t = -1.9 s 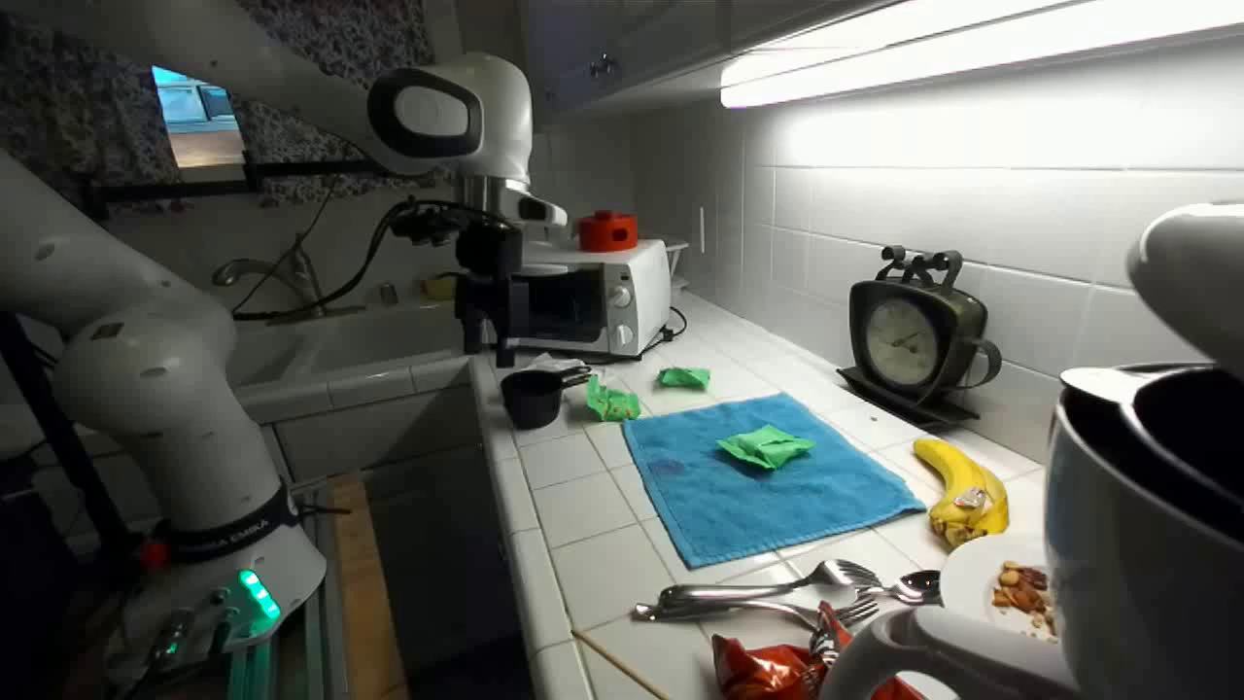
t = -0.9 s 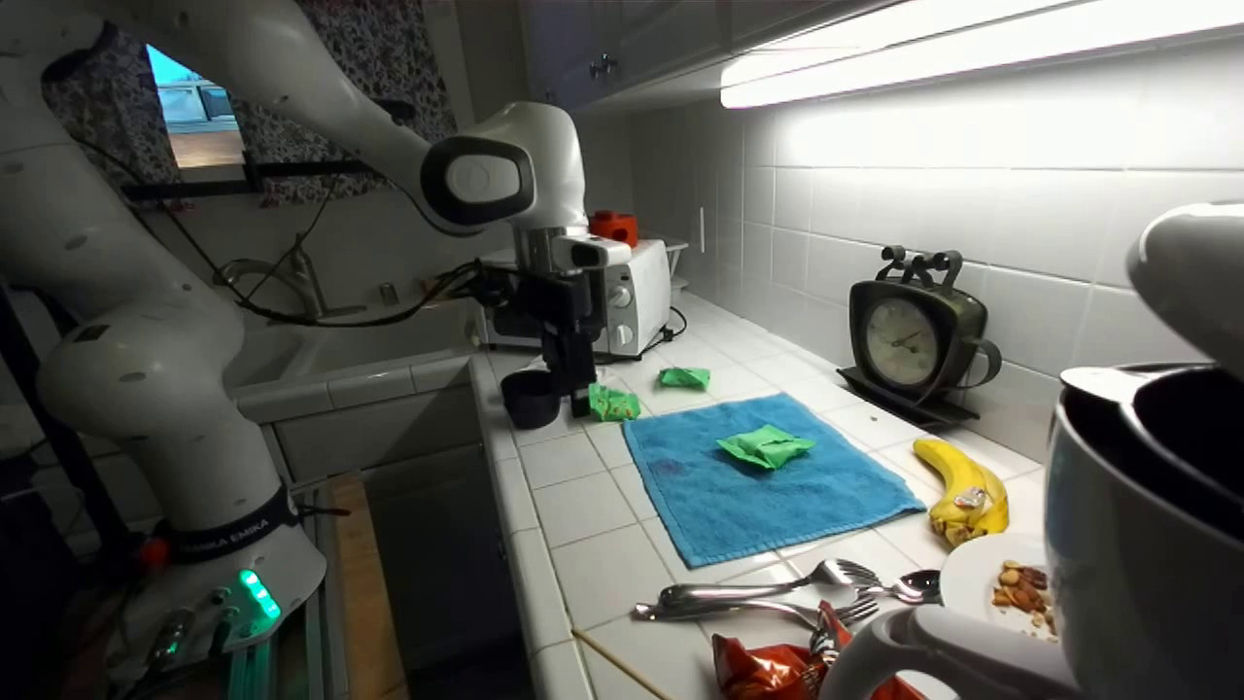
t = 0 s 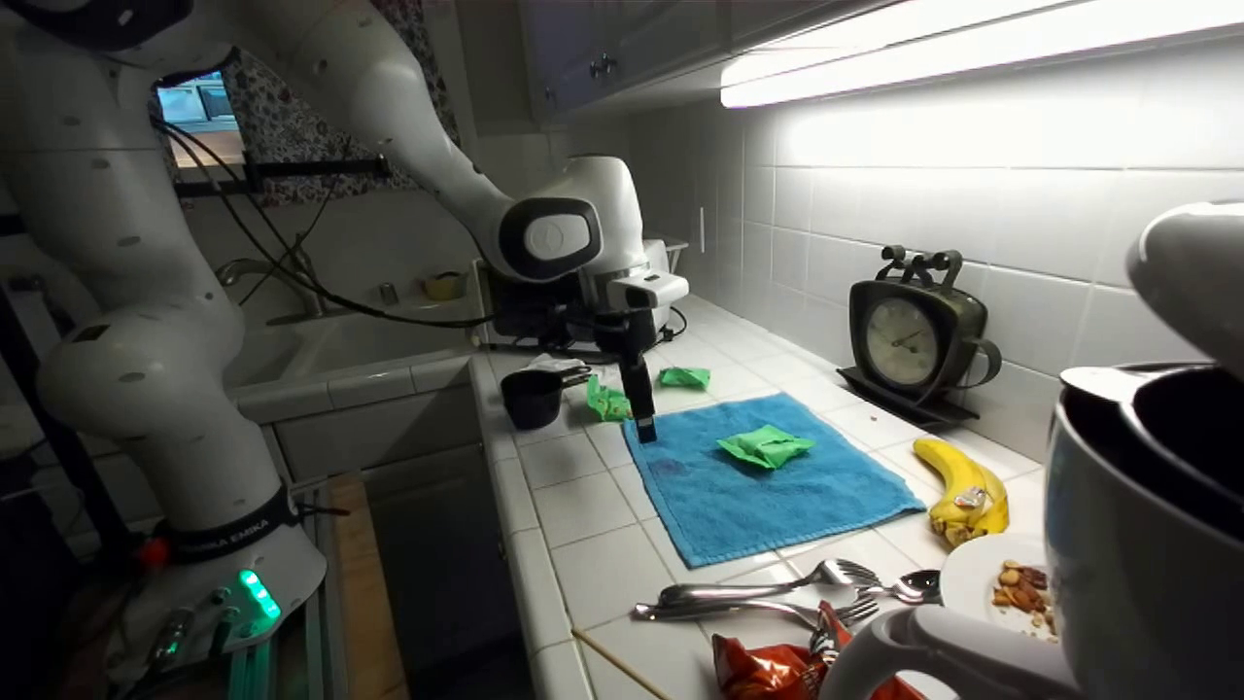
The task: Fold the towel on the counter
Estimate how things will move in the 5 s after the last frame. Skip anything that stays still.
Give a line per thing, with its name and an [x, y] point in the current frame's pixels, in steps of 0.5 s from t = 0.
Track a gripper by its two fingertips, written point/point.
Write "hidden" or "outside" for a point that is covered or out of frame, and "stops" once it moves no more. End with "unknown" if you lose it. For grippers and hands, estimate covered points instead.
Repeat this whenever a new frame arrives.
blue towel: [762, 474] [762, 474] [762, 474] [761, 473] [758, 471] [762, 474] [773, 480] [783, 486] [792, 489] [804, 492] [814, 492]
green packet: [766, 447] [766, 447] [766, 447] [765, 446] [761, 444] [758, 446] [759, 448] [763, 450] [770, 453] [784, 458] [801, 464]
gripper: [649, 440]/[643, 416] [652, 446]/[649, 418] [655, 442]/[653, 413] [651, 444]/[649, 420] [649, 438]/[649, 430] [654, 434]/[654, 432] [680, 423]/[680, 421] [707, 424]/[707, 422] [735, 437]/[735, 436] [768, 433]/[767, 432] [799, 451]/[799, 450]

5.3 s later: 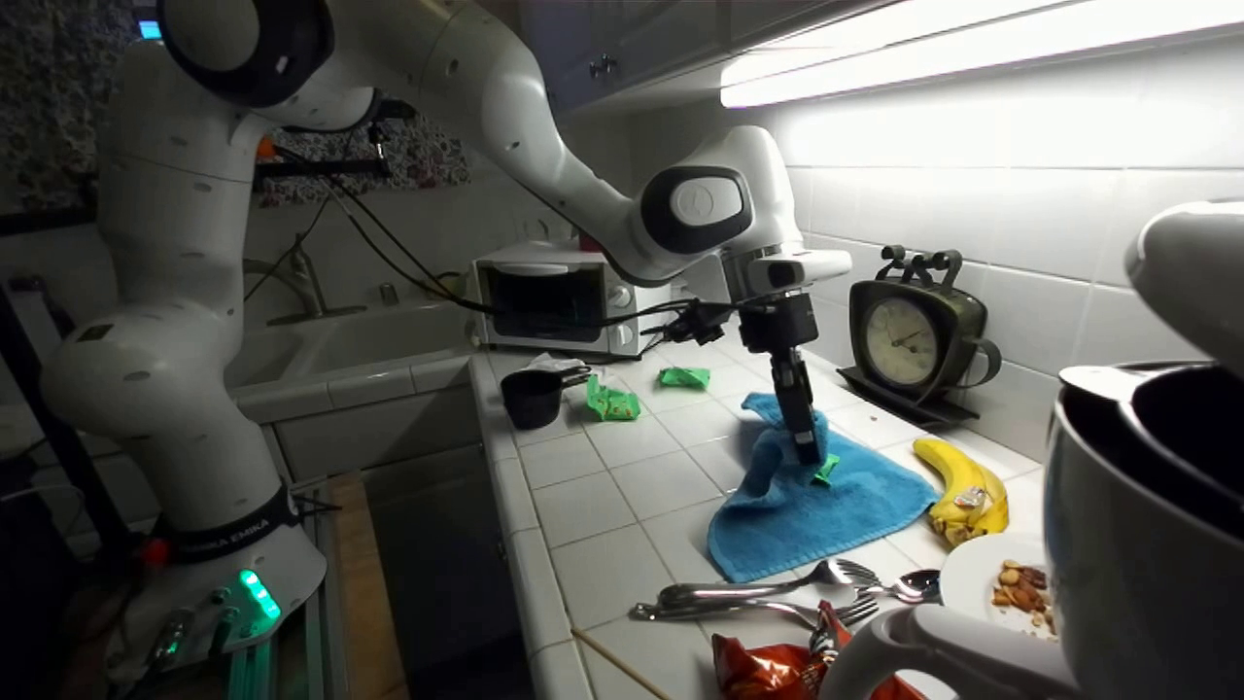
gripper: [812, 463]/[812, 459] [818, 433]/[822, 418] [798, 400]/[804, 382] [757, 394]/[762, 369] [736, 404]/[746, 379] [735, 422]/[746, 397] [747, 428]/[757, 403] [738, 434]/[742, 422] [712, 437]/[712, 437] [699, 409]/[699, 403] [713, 391]/[709, 376]

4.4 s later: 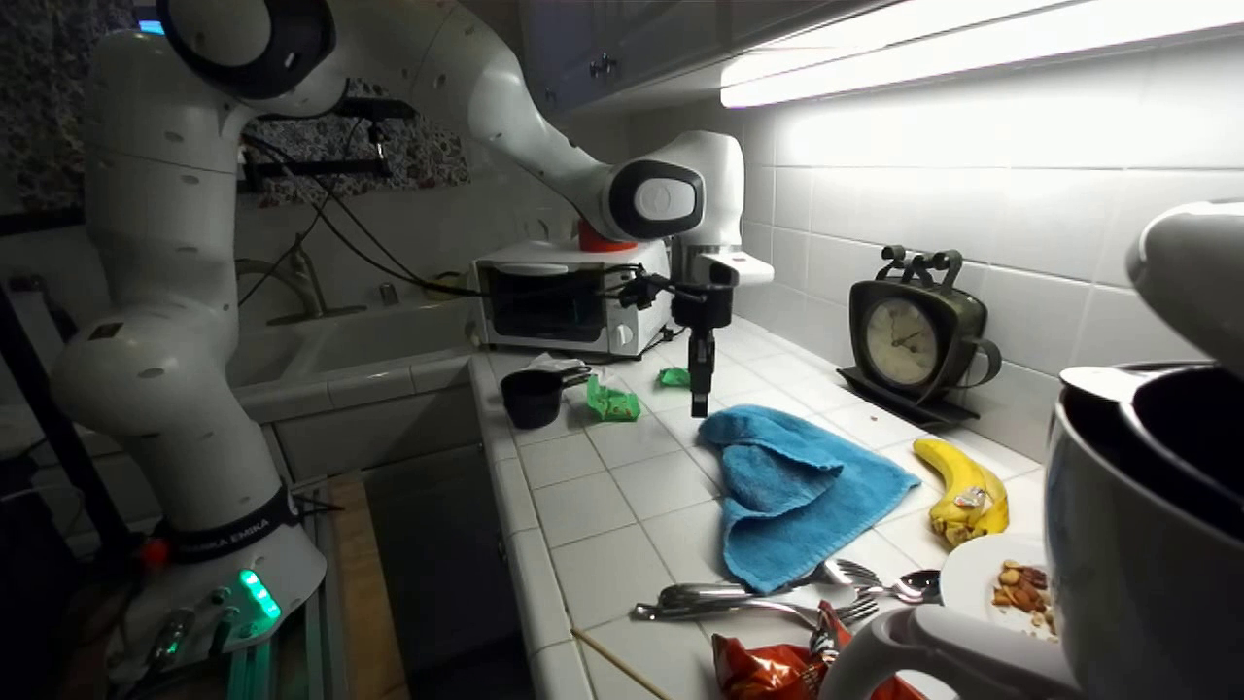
blue towel: [801, 490] [801, 490] [801, 490] [801, 491] [801, 492] [791, 486] [777, 478] [776, 482] [779, 489] [781, 496] [775, 504]
green packet: hidden hidden hidden hidden hidden hidden [766, 434] [770, 439] [776, 446] [781, 453] [773, 458]
gripper: [700, 418]/[700, 414] [706, 390]/[704, 377] [722, 407]/[715, 389] [723, 428]/[717, 408] [726, 440]/[721, 424] [713, 428]/[712, 423] [693, 408]/[693, 405] [704, 412]/[704, 409] [717, 412]/[717, 408] [707, 430]/[710, 426] [695, 451]/[698, 447]

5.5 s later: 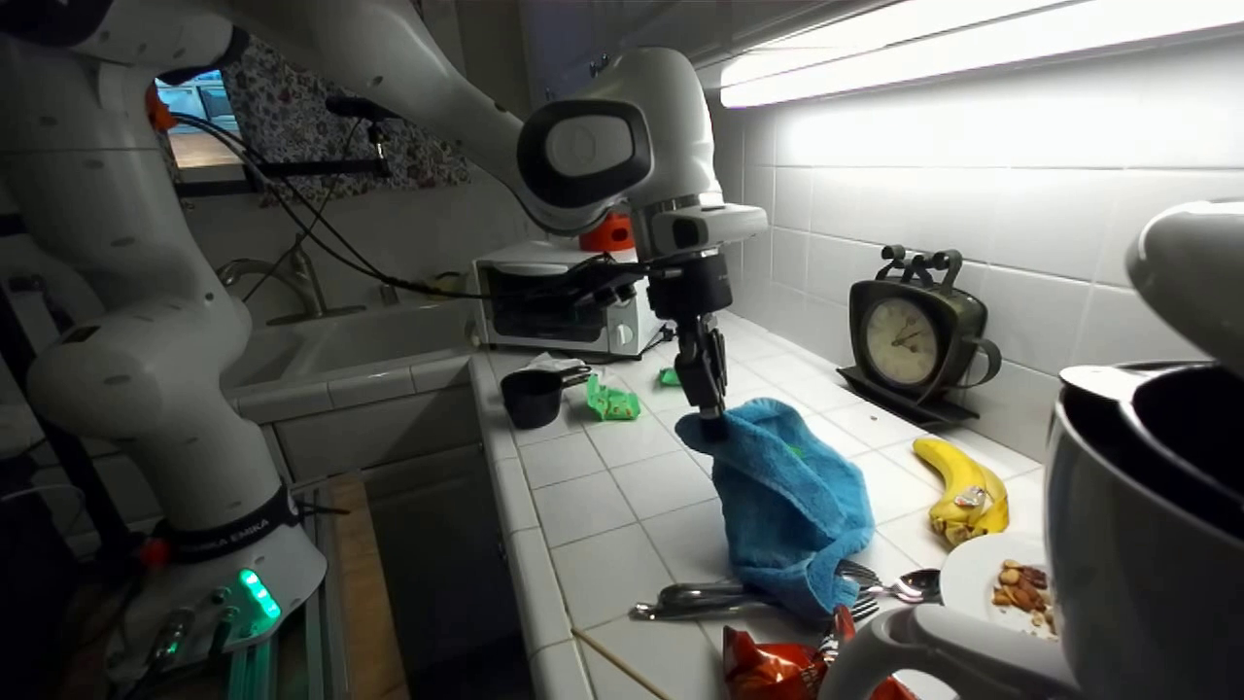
blue towel: [785, 504] [812, 512] [812, 515] [807, 519] [799, 519] [799, 519] [800, 519] [807, 514] [813, 511] stops
green packet: [787, 459] [818, 464] [811, 455] [803, 472] [795, 476] [795, 476] [797, 476] [808, 476] [816, 476] hidden hidden
gripper: [719, 441]/[721, 437] [753, 460]/[754, 456] [751, 471]/[750, 457] [737, 447]/[729, 425] [719, 449]/[708, 425] [674, 466]/[670, 441] [673, 478]/[671, 464] [698, 456]/[697, 454] [738, 431]/[737, 429] [757, 452]/[757, 451] [784, 456]/[785, 453]

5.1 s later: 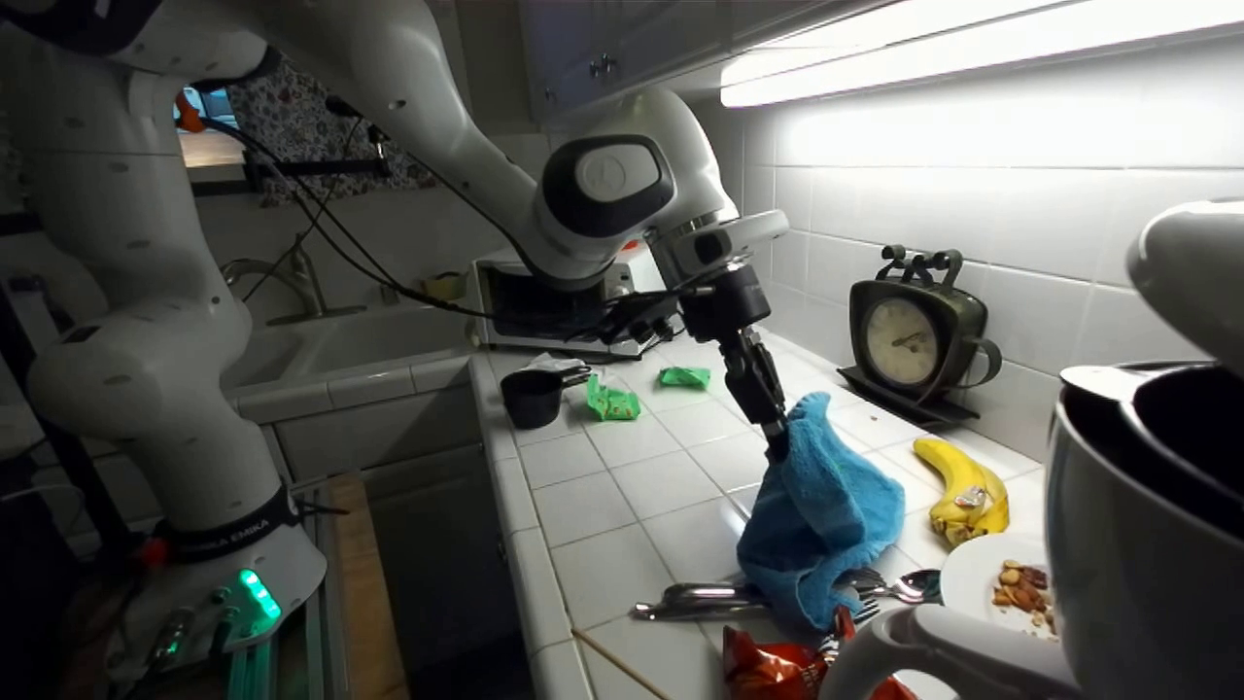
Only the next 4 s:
blue towel: [818, 511] [826, 524] [834, 537] [837, 531] [826, 501] [798, 472] [787, 463] [776, 453] [766, 445]
silver fork: [774, 585] [774, 586] [774, 587] [778, 582] [783, 558] [765, 526] [752, 511] [740, 497] [729, 484]
gripper: [788, 456]/[789, 454] [814, 495]/[815, 492] [824, 540]/[824, 537] [827, 548]/[828, 545] [824, 508]/[824, 505] [793, 482]/[793, 481] [761, 461]/[760, 460] [741, 422]/[735, 415] [727, 365]/[717, 357]

